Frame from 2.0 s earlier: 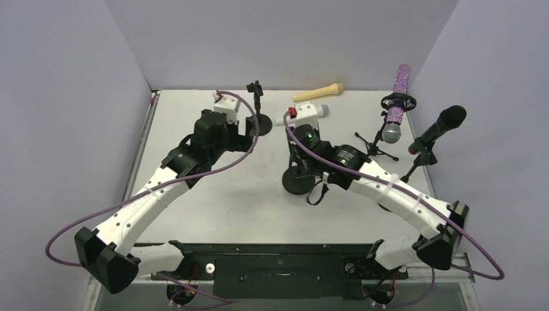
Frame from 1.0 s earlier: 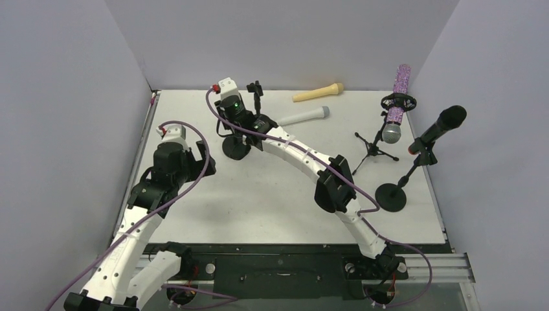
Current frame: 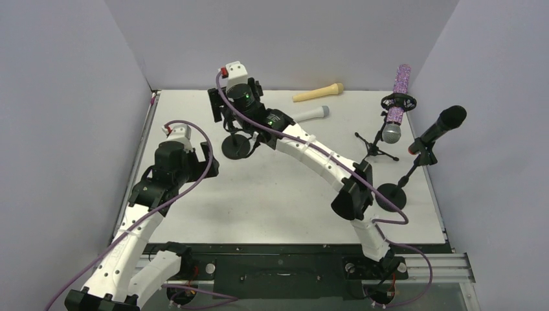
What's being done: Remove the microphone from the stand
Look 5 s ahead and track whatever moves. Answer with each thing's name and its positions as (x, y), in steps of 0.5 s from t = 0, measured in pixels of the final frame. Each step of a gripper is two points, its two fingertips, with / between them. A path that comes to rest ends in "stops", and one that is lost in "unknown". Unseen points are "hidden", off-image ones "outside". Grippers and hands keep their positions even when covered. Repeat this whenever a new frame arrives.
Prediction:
robot's left gripper: (192, 167)/(217, 162) (209, 159)/(233, 160) (251, 147)/(276, 153) (293, 126)/(316, 137) (307, 125)/(329, 140) (360, 155)/(376, 175) (383, 164)/(395, 182) (398, 166)/(408, 185) (404, 173)/(411, 187) (404, 178)/(409, 185) (406, 181)/(408, 185)
robot's right gripper: (215, 105)/(237, 99) (238, 104)/(263, 98) (305, 100)/(333, 100) (351, 101)/(381, 107) (409, 91)/(440, 106) (402, 98)/(432, 108) (411, 110)/(438, 117) (399, 115)/(426, 120) (399, 117)/(426, 120) (393, 117)/(420, 120) (391, 119)/(418, 122)

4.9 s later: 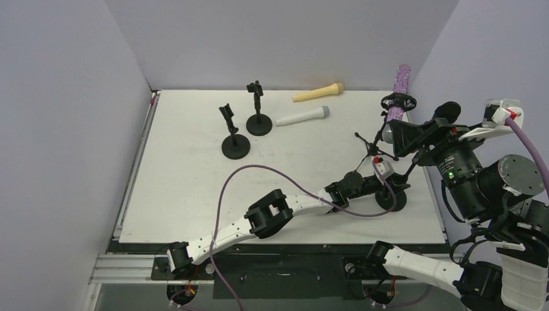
tall black microphone stand: (403, 180) (398, 182) (388, 185) (370, 182) (336, 176) (303, 174) (279, 176) (274, 178) (274, 180) (274, 182) (277, 185)
black microphone with orange end: (433, 125) (430, 133) (418, 136) (394, 131) (349, 125) (305, 123) (273, 125) (267, 128) stops
robot's left gripper: (406, 181)/(408, 185) (401, 184)/(403, 188) (391, 185)/(392, 189) (373, 182)/(374, 186) (339, 174)/(342, 178) (299, 171)/(302, 174) (279, 174)/(283, 177) (277, 177)/(280, 180) (277, 179)/(280, 182) (278, 182)/(280, 186) (283, 186)/(284, 190)
robot's right gripper: (392, 119)/(419, 121) (390, 119)/(417, 122) (387, 115)/(414, 118) (369, 111)/(396, 112) (350, 108)/(377, 107) (326, 119)/(352, 115) (286, 145)/(308, 134) (258, 145)/(280, 131) (252, 134)/(271, 123) (249, 141)/(269, 124) (255, 150)/(269, 129)

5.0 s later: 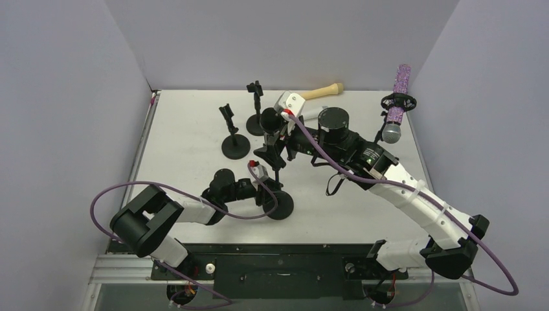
tall black microphone stand: (277, 186) (279, 186) (278, 185) (276, 183) (275, 180) (275, 180) (275, 179) (275, 176) (275, 171) (276, 167) (276, 167)
robot's left gripper: (283, 186)/(284, 190) (284, 188)/(285, 192) (283, 178)/(287, 189) (266, 149)/(282, 167) (263, 151)/(281, 166) (263, 146)/(280, 160) (273, 149)/(283, 158) (274, 149)/(281, 155) (270, 147)/(278, 152) (270, 145)/(278, 150) (267, 142)/(281, 150)
robot's right gripper: (255, 150)/(269, 129) (261, 142)/(273, 124) (267, 132)/(273, 124) (273, 120)/(283, 116) (272, 120)/(283, 118) (273, 119)/(285, 117) (273, 119)/(284, 118) (274, 119)/(285, 117) (271, 118)/(282, 116) (271, 117)/(282, 115) (277, 112)/(289, 111)

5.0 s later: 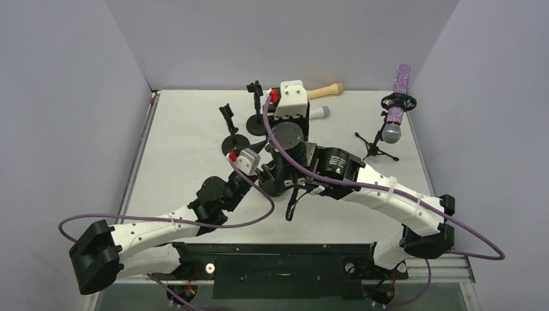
tall black microphone stand: (276, 167) (277, 169) (277, 172) (272, 173) (267, 177) (261, 173) (251, 167) stops
black microphone with orange end: hidden hidden hidden hidden hidden hidden (316, 110) (305, 120) (295, 130) (298, 134) (302, 137)
robot's left gripper: (267, 142)/(281, 150) (266, 144)/(279, 153) (265, 142)/(281, 153) (273, 147)/(275, 149) (265, 149)/(271, 153) (256, 146)/(263, 149) (246, 140)/(254, 143) (243, 143)/(252, 147) (243, 142)/(256, 148) stops
robot's right gripper: (277, 112)/(289, 111) (275, 112)/(288, 112) (277, 113)/(289, 112) (277, 112)/(289, 112) (281, 104)/(294, 105) (305, 88)/(317, 89) (309, 90)/(319, 92) (303, 109)/(310, 113) (297, 120)/(302, 126) (303, 123)/(306, 129) (309, 127)/(312, 134)

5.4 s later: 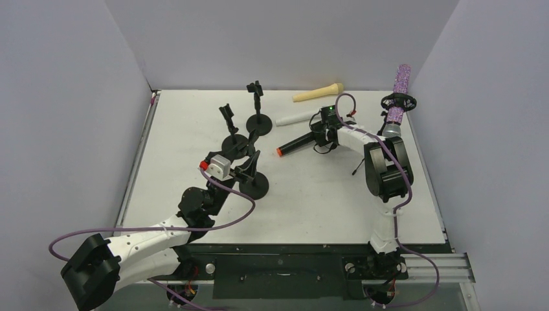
tall black microphone stand: (253, 168) (253, 168) (253, 168) (251, 169) (248, 170) (248, 170) (248, 169) (251, 170) (252, 170) (252, 171) (263, 163)
robot's left gripper: (244, 143)/(257, 149) (244, 143)/(257, 149) (244, 143)/(256, 150) (239, 144)/(254, 151) (237, 142)/(255, 151) (241, 141)/(258, 147) (243, 139)/(254, 142) (234, 125)/(245, 125) (238, 127)/(249, 127) (240, 125)/(250, 125) (234, 121)/(259, 123)
robot's right gripper: (313, 130)/(316, 137) (314, 130)/(318, 140) (308, 126)/(314, 136) (297, 117)/(306, 127) (290, 128)/(303, 134) (286, 135)/(300, 139) (281, 150)/(295, 151) (258, 171)/(271, 164) (244, 172)/(256, 164) (249, 169)/(251, 167) (258, 164)/(262, 163)

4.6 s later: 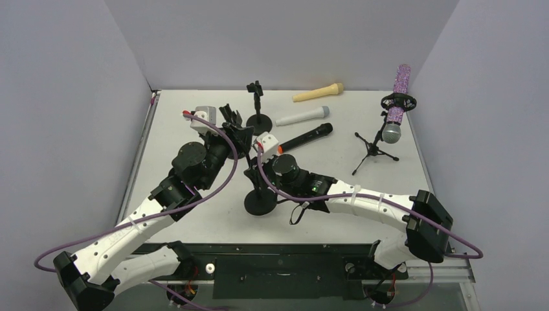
tall black microphone stand: (251, 172) (268, 159) (283, 133) (281, 128) (285, 129) (284, 133) (283, 132) (283, 131) (282, 129) (282, 130) (284, 134)
robot's left gripper: (240, 126)/(250, 126) (233, 119)/(257, 122) (246, 139)/(267, 150) (275, 147)/(287, 155) (287, 154)/(288, 154) (285, 157)/(286, 158) (283, 156)/(285, 157) (284, 156)/(285, 157) (283, 154)/(284, 155) (283, 157)/(284, 159) (285, 140)/(292, 149)
robot's right gripper: (248, 170)/(251, 168) (264, 160)/(267, 158) (278, 132)/(282, 131) (276, 127)/(281, 126) (279, 128)/(284, 127) (273, 126)/(285, 125) (276, 126)/(287, 125) (273, 131)/(280, 130) (273, 131)/(277, 130) (271, 133)/(273, 131) (275, 134)/(279, 133)

